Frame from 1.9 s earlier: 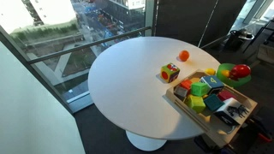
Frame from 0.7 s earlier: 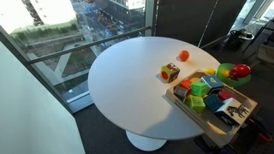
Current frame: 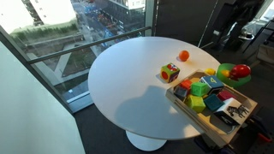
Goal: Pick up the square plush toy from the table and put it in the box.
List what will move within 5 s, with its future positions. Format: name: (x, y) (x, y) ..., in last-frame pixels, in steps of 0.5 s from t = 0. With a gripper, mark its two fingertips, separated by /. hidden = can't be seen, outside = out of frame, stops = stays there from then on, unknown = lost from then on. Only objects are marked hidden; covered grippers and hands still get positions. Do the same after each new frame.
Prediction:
gripper: (234, 36)/(216, 42) (210, 39)/(194, 44) (193, 42)/(178, 47) (185, 44)/(171, 49) (185, 45)/(171, 50) (185, 45)/(171, 50) (184, 50)/(170, 55) (182, 59)/(169, 64) (177, 63)/(165, 68) (175, 64)/(163, 70) (175, 66)/(163, 71)

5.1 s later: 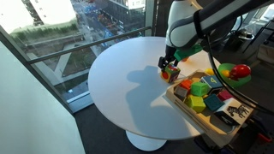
colorful plush cube: (170, 73) (170, 73) (170, 69) (174, 63) (186, 62) (203, 66) (223, 70) (231, 76) (228, 82) (225, 86) (226, 86)
gripper: (175, 66)/(163, 71) (174, 67)/(166, 71) (171, 65)/(167, 67) (175, 58)/(171, 60) (187, 57)/(183, 59) (203, 61)/(199, 63) (226, 63)/(222, 66) (233, 71)/(230, 75) (228, 79)/(225, 83) (227, 80)/(222, 86) (228, 70)/(217, 81)

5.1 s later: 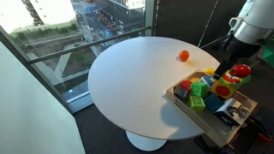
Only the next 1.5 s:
gripper: (227, 69)/(216, 79) (224, 60)/(212, 67) (233, 53)/(221, 60) (241, 46)/(228, 53)

